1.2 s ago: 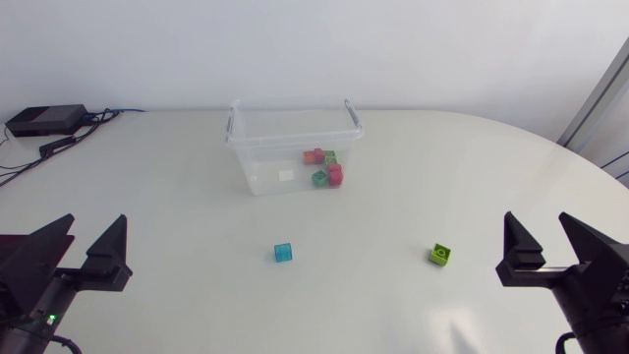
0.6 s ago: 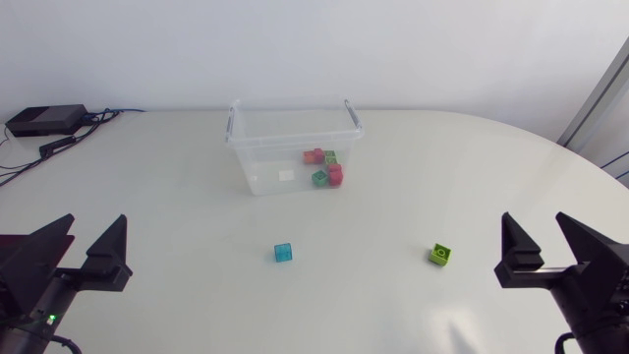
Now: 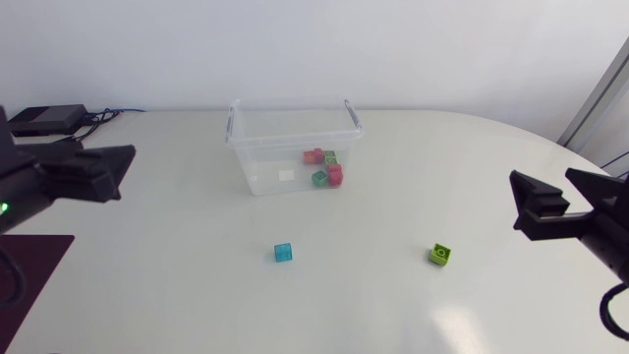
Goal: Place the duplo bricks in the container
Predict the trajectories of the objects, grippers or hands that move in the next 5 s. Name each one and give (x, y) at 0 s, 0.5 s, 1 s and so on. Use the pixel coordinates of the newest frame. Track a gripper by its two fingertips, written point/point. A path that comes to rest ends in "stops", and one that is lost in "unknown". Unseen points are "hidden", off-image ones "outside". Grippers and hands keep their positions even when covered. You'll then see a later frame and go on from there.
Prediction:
translucent blue duplo brick: (283, 253) (283, 253) (283, 253) (283, 253) (283, 254) (281, 210) (273, 117) (285, 156) (293, 174) (290, 175) (284, 176)
lime green duplo brick: (439, 255) (439, 255) (439, 255) (439, 255) (439, 255) (432, 244) (408, 190) (359, 107) (328, 113) (314, 146) (303, 179)
robot's left gripper: (88, 152)/(143, 157) (193, 152)/(227, 173) (252, 207)/(261, 242) (273, 237)/(275, 273) (285, 253)/(285, 268) (278, 257)/(278, 264) (275, 110)/(279, 117) (250, 87)/(276, 104) (164, 49)/(208, 67) (40, 89)/(105, 103) (1, 159)/(75, 170)
robot's right gripper: (502, 179)/(560, 177) (480, 187)/(523, 192) (461, 231)/(493, 215) (439, 270)/(456, 242) (433, 278)/(446, 250) (433, 270)/(437, 259) (404, 206)/(410, 194) (352, 120)/(360, 110) (320, 95)/(334, 82) (362, 71)/(401, 45) (540, 95)/(619, 73)

